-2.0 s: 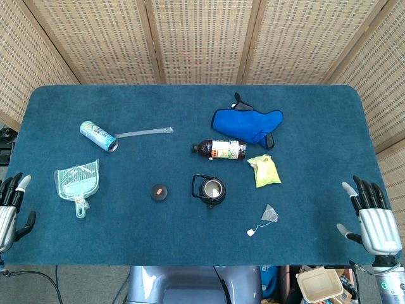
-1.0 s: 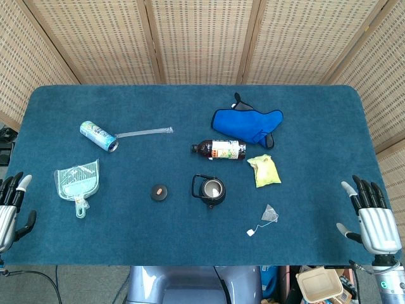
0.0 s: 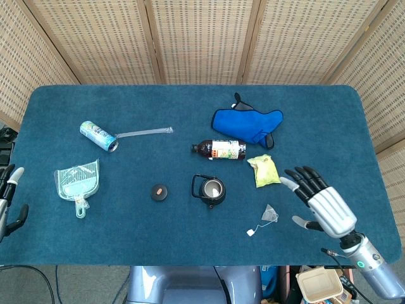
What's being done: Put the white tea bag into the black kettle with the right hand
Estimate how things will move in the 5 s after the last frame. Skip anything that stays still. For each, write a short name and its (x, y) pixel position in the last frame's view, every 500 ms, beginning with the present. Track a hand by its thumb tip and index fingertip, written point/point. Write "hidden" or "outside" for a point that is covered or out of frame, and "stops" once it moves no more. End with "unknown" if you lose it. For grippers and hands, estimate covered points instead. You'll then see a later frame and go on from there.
left robot hand: (26, 205)/(22, 168) (22, 195)/(18, 157) (22, 193)/(19, 155) (23, 194)/(20, 156) (25, 195)/(22, 158) (27, 196)/(25, 159) (28, 197)/(25, 160) stops
right robot hand: (294, 217)/(281, 179) (264, 222)/(239, 191) (256, 231)/(229, 208) (254, 231)/(233, 215) (251, 231)/(236, 219) (249, 232)/(237, 223) (249, 232)/(239, 225) (250, 233)/(243, 228) (251, 233)/(246, 230) (251, 232)/(247, 229) (256, 237)/(250, 232)

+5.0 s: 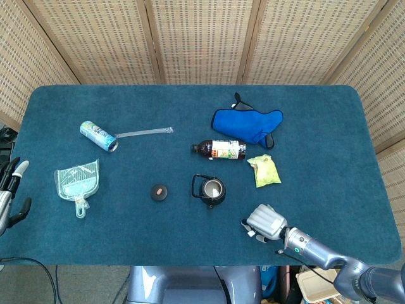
white tea bag with string and tag: (268, 215) (268, 215) (268, 215) (267, 217) (264, 217) (233, 213) (237, 202) (221, 194) (237, 189) (213, 191) (213, 188)
left robot hand: (29, 198)/(28, 161) (30, 198)/(28, 161) (30, 199)/(28, 162) (31, 198)/(29, 162) (36, 199)/(35, 164) (41, 203)/(42, 167) (43, 204)/(43, 168) (42, 204)/(43, 169) (41, 206)/(42, 170) (40, 208)/(40, 174) (39, 209)/(39, 174)
right robot hand: (256, 237)/(250, 232) (254, 236)/(251, 234) (253, 236)/(252, 235) (253, 234)/(252, 233) (252, 220)/(252, 219) (246, 207)/(248, 205) (242, 196)/(243, 194) (237, 186)/(239, 184) (230, 183)/(232, 180) (221, 184)/(223, 182) (223, 187)/(225, 184)

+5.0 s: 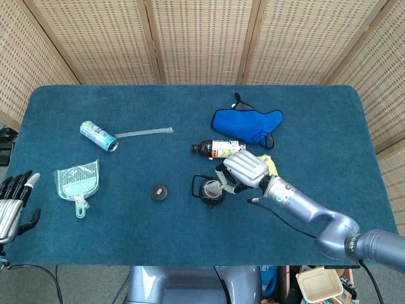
right robot hand: (223, 187)/(225, 184) (229, 199)/(230, 196) (234, 205)/(234, 203) (236, 206)/(237, 204) (242, 208)/(213, 182) (240, 205)/(215, 184) (238, 205)/(216, 189) (235, 203)/(216, 189) (235, 203)/(216, 189) (236, 203)/(215, 188) (237, 200)/(216, 184)

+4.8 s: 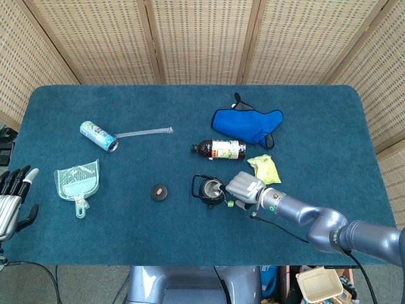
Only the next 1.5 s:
left robot hand: (37, 205)/(37, 169) (35, 204)/(36, 168) (36, 203)/(35, 168) (32, 206)/(27, 170)
right robot hand: (236, 202)/(215, 187) (239, 196)/(218, 179) (256, 184)/(237, 160) (293, 181)/(293, 148)

